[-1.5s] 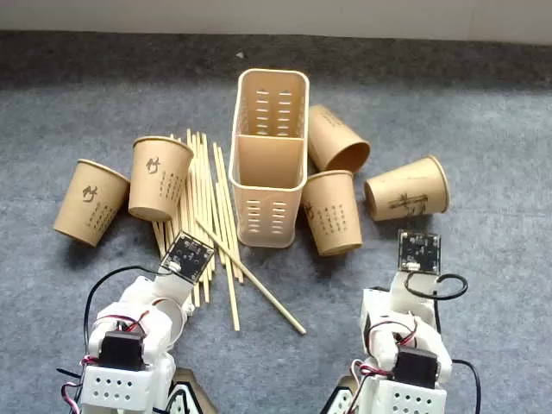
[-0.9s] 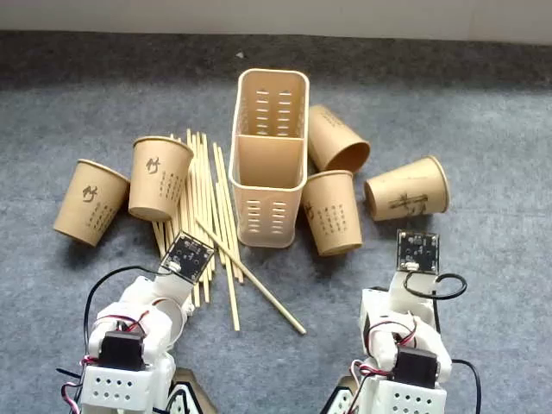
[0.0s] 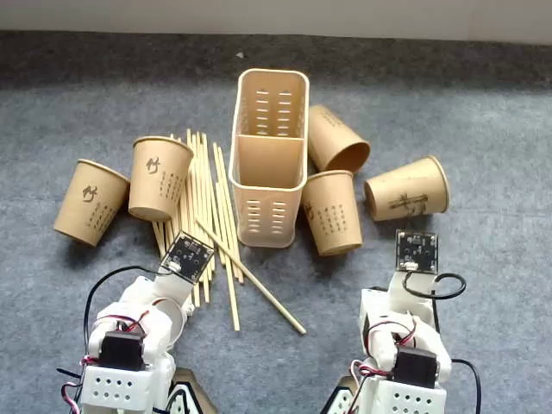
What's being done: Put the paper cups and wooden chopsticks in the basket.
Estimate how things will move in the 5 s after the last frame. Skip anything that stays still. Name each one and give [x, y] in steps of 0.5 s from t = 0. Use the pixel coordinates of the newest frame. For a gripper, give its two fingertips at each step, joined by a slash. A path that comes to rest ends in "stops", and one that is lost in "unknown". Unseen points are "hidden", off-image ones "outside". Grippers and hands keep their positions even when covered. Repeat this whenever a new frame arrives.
brown paper cup: [408, 189] [408, 189] [408, 189] [408, 189] [407, 190] [407, 192] [407, 197] [383, 195] [385, 130] [332, 43] [280, 79]
brown paper cup: [332, 213] [332, 213] [332, 213] [332, 213] [332, 213] [332, 213] [332, 213] [318, 216] stops
beige plastic basket: [269, 160] [269, 160] [269, 160] [269, 160] [269, 160] [269, 160] [269, 160] [254, 160] stops
left gripper: [166, 278]/[171, 280] [152, 258]/[157, 260] [139, 239]/[144, 240] [135, 228]/[140, 229] [136, 223]/[141, 224] stops
right gripper: [402, 289]/[408, 290] [434, 230]/[450, 234] [467, 172]/[492, 179] [464, 151]/[495, 159] [439, 154]/[473, 163] [428, 171]/[459, 181] [431, 186]/[452, 195] [409, 179]/[419, 183] [403, 115]/[412, 114] [347, 31]/[357, 29] [292, 62]/[302, 60]

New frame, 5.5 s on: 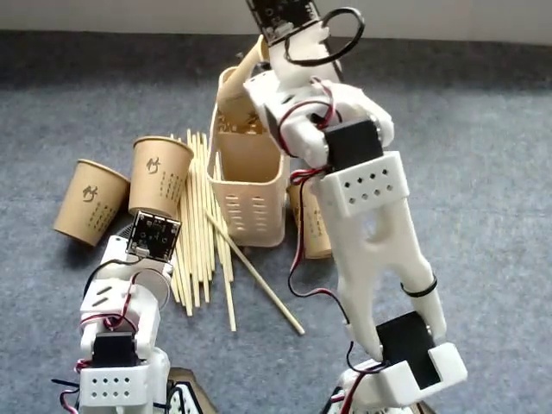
brown paper cup: [256, 84] [253, 86] [270, 98] [264, 103] stops
brown paper cup: [91, 202] [91, 202] [91, 202] [91, 202] [91, 202] [91, 202] [92, 204] [92, 213] [93, 222] [62, 56] [286, 28]
beige plastic basket: [250, 157] [238, 150] [260, 160] stops
left gripper: [140, 222]/[145, 223] [140, 222]/[145, 223] [140, 222]/[145, 223] [130, 219]/[135, 219] [72, 199]/[78, 198] [45, 168]/[61, 162] [58, 148]/[84, 136] [64, 173]/[83, 166] [71, 198]/[81, 196] [48, 76]/[57, 72] [259, 39]/[268, 39]
right gripper: [268, 69]/[278, 66] [235, 91]/[243, 86] [256, 100]/[267, 93] [258, 100]/[287, 88] [343, 128]/[376, 122] [393, 185]/[421, 185] [386, 237]/[410, 237] [386, 237]/[410, 237] [386, 237]/[410, 237] [386, 239]/[410, 239] [383, 250]/[407, 250]

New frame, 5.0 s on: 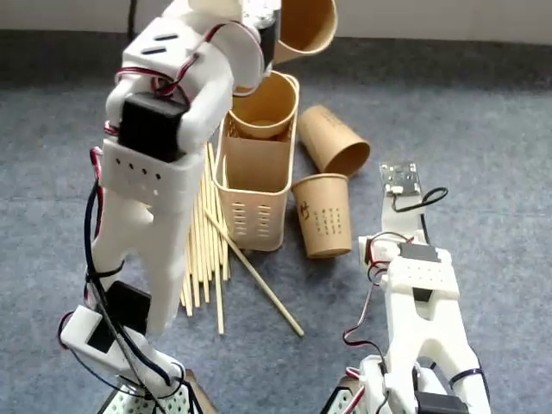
brown paper cup: [286, 28] [263, 47] [254, 53] [257, 78] [260, 102] stops
left gripper: [259, 39]/[268, 39] [234, 50]/[242, 47] [219, 69]/[228, 64] [223, 63]/[253, 54] [226, 57]/[278, 44] [86, 58]/[135, 43] [116, 105]/[156, 92] [133, 121]/[167, 111] [126, 116]/[165, 108] stops
right gripper: [383, 250]/[407, 250] [383, 250]/[407, 250] [383, 250]/[407, 250] [385, 248]/[409, 248] [386, 247]/[411, 247] [384, 176]/[412, 182] [355, 161]/[383, 170] [360, 154]/[387, 166] [367, 147]/[391, 163] [373, 140]/[394, 160] [353, 137]/[376, 156]

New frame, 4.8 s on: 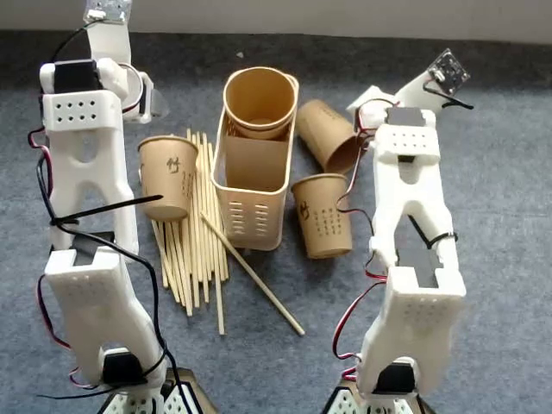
brown paper cup: [167, 177] [167, 177] [167, 177] [167, 177] [167, 177] [167, 177] [165, 181] [159, 192] [153, 203] [125, 224] [98, 232]
brown paper cup: [331, 136] [329, 137] [334, 144] [386, 176] [427, 201] [430, 204] [431, 208] [431, 216] [430, 224] stops
brown paper cup: [323, 216] [323, 216] [327, 216] [345, 224] [359, 231] [359, 231] [359, 231] [359, 231] [359, 231] [359, 231] [353, 229]
left gripper: [122, 115]/[165, 108] [122, 115]/[165, 108] [129, 129]/[164, 122] [129, 129]/[164, 122] [128, 130]/[163, 122] [124, 131]/[158, 121] [122, 139]/[155, 129] [126, 159]/[157, 148] [130, 179]/[159, 168] [101, 206]/[118, 202] [72, 220]/[81, 220]
right gripper: [358, 131]/[379, 153] [347, 145]/[371, 160] [346, 158]/[360, 163] [383, 184]/[394, 185] [413, 205]/[423, 201] [417, 206]/[432, 198] [419, 209]/[437, 198] [417, 214]/[437, 201] [416, 219]/[438, 204] [416, 216]/[438, 202] [424, 207]/[439, 198]

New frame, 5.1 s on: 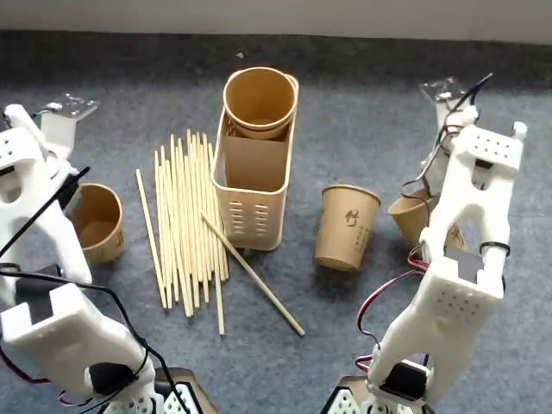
brown paper cup: [93, 223] [116, 129] [263, 97] [264, 102] [254, 86] [260, 97] stops
brown paper cup: [429, 226] [442, 190] [446, 127] [448, 120] [427, 95] [384, 34] [272, 36] [270, 71] [262, 82] [261, 93] [260, 95]
left gripper: [66, 211]/[75, 212] [86, 141]/[96, 142] [233, 105]/[242, 107] [235, 110]/[245, 111] [207, 62]/[249, 47] [103, 50]/[155, 38] [24, 60]/[68, 41] [17, 63]/[60, 42] [17, 63]/[60, 42] [17, 63]/[60, 42] [31, 77]/[74, 56]
right gripper: [433, 200]/[442, 196] [462, 167]/[472, 169] [464, 119]/[474, 122] [466, 112]/[475, 116] [447, 88]/[456, 91] [406, 33]/[416, 37] [299, 36]/[309, 41] [292, 71]/[302, 74] [283, 85]/[293, 85] [297, 49]/[331, 52] [369, 105]/[403, 110]

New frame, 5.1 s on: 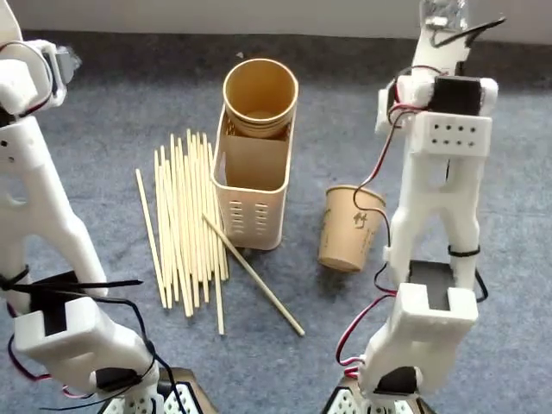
brown paper cup: [351, 228] [350, 231] [326, 162] [301, 92] [282, 40] [281, 60] [278, 71] [269, 77] [262, 88] stops
left gripper: [34, 80]/[78, 59] [34, 82]/[78, 61] [36, 84]/[80, 64] [38, 86]/[81, 66] [39, 89]/[82, 69] [42, 93]/[85, 73] [49, 94]/[93, 76] [71, 96]/[118, 81] [138, 88]/[186, 82] [183, 76]/[231, 72] [126, 88]/[174, 79]
right gripper: [386, 121]/[419, 126] [369, 195]/[397, 198] [348, 138]/[369, 142] [326, 82]/[341, 85] [309, 42]/[318, 45] [307, 68]/[317, 71] [301, 80]/[311, 83] [307, 73]/[329, 74] [358, 103]/[394, 106] [405, 156]/[437, 163] [414, 166]/[445, 174]

